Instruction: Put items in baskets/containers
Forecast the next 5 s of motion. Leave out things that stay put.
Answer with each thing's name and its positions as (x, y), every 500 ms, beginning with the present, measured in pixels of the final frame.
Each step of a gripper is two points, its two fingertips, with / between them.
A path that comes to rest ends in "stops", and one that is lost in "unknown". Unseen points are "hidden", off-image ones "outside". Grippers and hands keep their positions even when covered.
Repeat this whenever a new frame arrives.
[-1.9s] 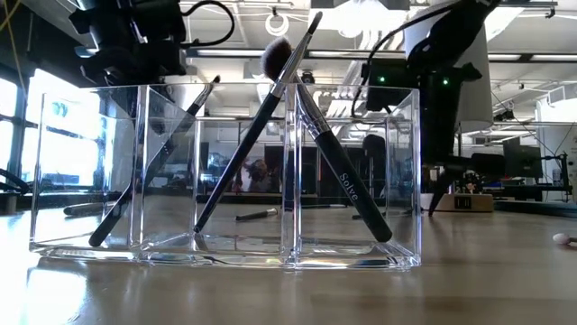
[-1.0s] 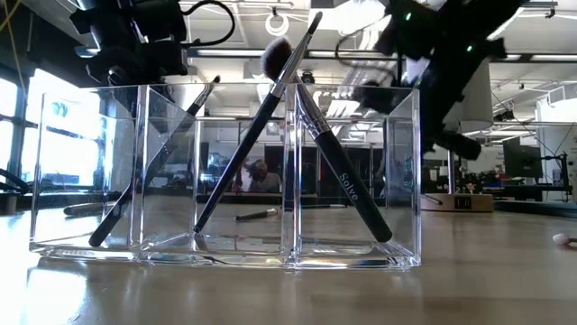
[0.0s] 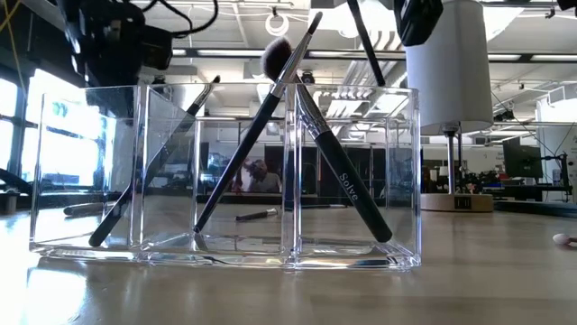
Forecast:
black fan makeup brush: (355, 11) (325, 73) (309, 116) (304, 131) stops
slim round-tipped makeup brush: hidden hidden hidden hidden hidden hidden hidden hidden hidden (7, 149) (82, 72)
robot's left gripper: (136, 123)/(136, 123) (106, 111)/(106, 111) (100, 109)/(100, 109) (142, 107)/(145, 105) (156, 112)/(171, 100) (19, 174)/(51, 174) outside outside outside (26, 183)/(27, 183) (131, 66)/(131, 66)
robot's right gripper: outside outside (359, 21)/(359, 27) (425, 150)/(426, 150) (450, 197)/(450, 197) (465, 209)/(465, 209) (466, 187)/(466, 187) (464, 180)/(464, 180) stops

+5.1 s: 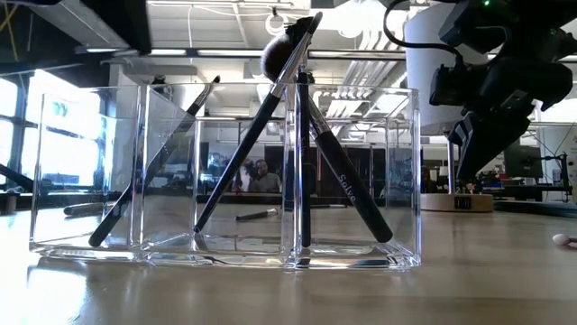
slim round-tipped makeup brush: (95, 59) (219, 14) (278, 47) (268, 113) (262, 124) stops
makeup brush with long silver ferrule: (259, 122) (259, 122) (259, 122) (270, 112) (274, 109) stops
small angled makeup brush: (258, 215) (258, 215) (258, 215) (258, 215) (258, 215) (258, 215) (258, 215) (258, 215) (256, 215) (283, 210) (288, 153)
robot's left gripper: (145, 54)/(145, 54) outside outside (337, 6)/outside (301, 7)/outside (216, 69)/(216, 69) (164, 126)/(164, 126) (157, 114)/(157, 114) (140, 122)/(140, 122) stops
robot's right gripper: (462, 179)/(462, 179) (462, 178)/(462, 178) (461, 177)/(461, 177) (462, 177)/(462, 177) (462, 177)/(462, 177) (404, 130)/(404, 130) (321, 126)/(321, 126) (277, 173)/(283, 175) (277, 208)/(292, 211) (286, 211)/(287, 211) (267, 165)/(267, 165)

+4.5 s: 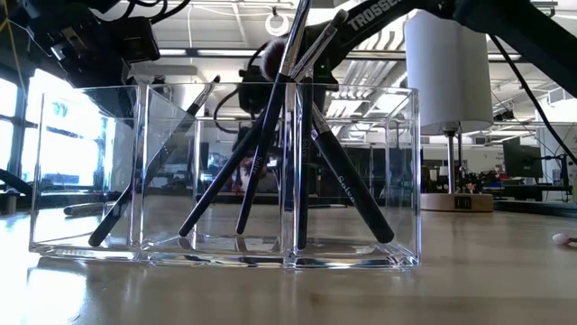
small angled makeup brush: (285, 209) (289, 149) (292, 89) hidden (153, 5) (138, 90) (114, 144) (109, 155) stops
thick flat-topped makeup brush: (106, 208) (106, 208) (106, 208) (106, 208) (106, 208) (106, 208) (106, 208) (106, 208) (106, 208) (106, 208) (120, 198)
robot's left gripper: (139, 124)/(139, 124) (140, 123)/(140, 123) (138, 119)/(138, 119) (128, 117)/(128, 117) (127, 107)/(127, 107) (134, 106)/(134, 106) (152, 113)/(152, 111) (153, 134)/(165, 126) (106, 178)/(126, 176) (110, 209)/(130, 210) (118, 213)/(120, 213)
robot's right gripper: (286, 211)/(287, 211) (266, 159)/(266, 159) (276, 83)/(276, 83) outside outside outside (228, 1)/(234, 11) (387, 86)/(390, 87) (420, 145)/(421, 145) (433, 153)/(434, 153) (437, 150)/(437, 150)

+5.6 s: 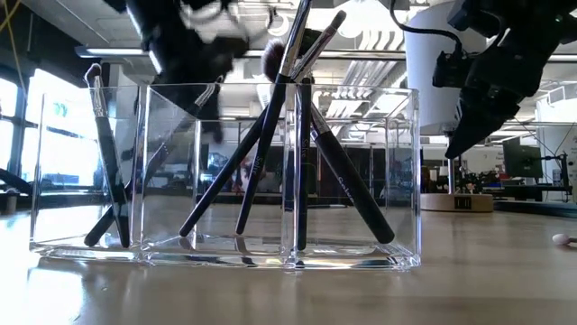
small angled makeup brush: (109, 155) (109, 155) (115, 157) (123, 161) (123, 161) (123, 161) (129, 159) (134, 157) stops
thick flat-topped makeup brush: (165, 167) (192, 55) (136, 41) (128, 43) (137, 3) (161, 31) (159, 100) (154, 147) stops
slim pointed makeup brush: (154, 162) (154, 162) (158, 161) (163, 160) (163, 160) (163, 160) (168, 154) (172, 150) stops
robot's left gripper: (216, 139)/(216, 139) (242, 1)/(242, 1) outside outside outside outside (224, 37)/(226, 24) (224, 32)/(229, 1) (251, 82)/(260, 65) (207, 143)/(208, 142) (133, 185)/(133, 185)
robot's right gripper: (449, 157)/(449, 157) (448, 156)/(448, 156) (426, 138)/(426, 138) (425, 136)/(425, 136) (424, 136)/(425, 136) (423, 136)/(423, 136) (424, 136)/(424, 136) (423, 136)/(423, 136) (419, 136)/(420, 136) (421, 137)/(421, 137) (433, 128)/(433, 128)

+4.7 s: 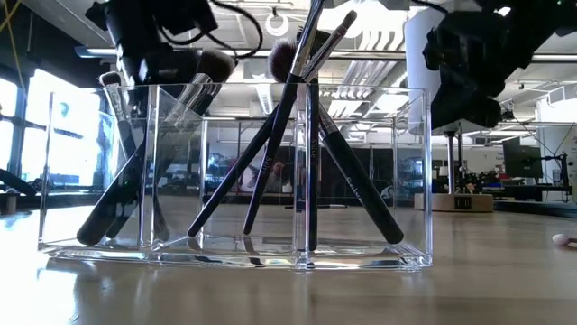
white-tipped makeup brush: (570, 240) (570, 240) (570, 240) (570, 240) (572, 239) (561, 160) (500, 135) (440, 109) (380, 84) (370, 115) (360, 146)
robot's left gripper: (181, 155)/(181, 155) (117, 179)/(117, 179) (112, 161)/(112, 161) (108, 160)/(108, 160) (110, 160)/(110, 160) (112, 159)/(112, 159) (114, 156)/(114, 156) (117, 150)/(117, 150) (120, 146)/(119, 145) (139, 155)/(136, 135) (101, 140)/(120, 132)
robot's right gripper: (424, 129)/(424, 129) (460, 134)/(460, 134) (528, 166)/(529, 166) (570, 240)/(570, 237) (571, 249)/(571, 248) (501, 142)/(502, 142) outside outside outside/(344, 0) (349, 28)/(363, 62) (479, 122)/(482, 125)

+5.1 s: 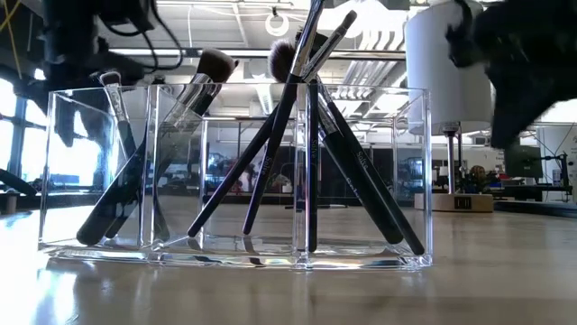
thin black makeup brush: hidden hidden hidden (1, 213) (4, 213) (4, 213) (5, 214) (5, 214) (39, 197) (243, 18) (288, 2)
robot's left gripper: (74, 142)/(96, 138) outside/(33, 188) outside/(11, 213) outside/(7, 217) outside/(22, 220) (12, 216)/(32, 221) (16, 218)/(28, 220) (19, 219)/(23, 220) (62, 206)/(62, 206) (252, 9)/(252, 9) outside
robot's right gripper: (495, 144)/(497, 146) (509, 183)/(510, 183) (494, 167)/(495, 168) (495, 168)/(495, 168) (495, 168)/(495, 168) (493, 167)/(493, 168) (489, 163)/(489, 163) (489, 163)/(489, 163) (483, 162)/(483, 162) (477, 161)/(477, 161) (474, 158)/(474, 159)

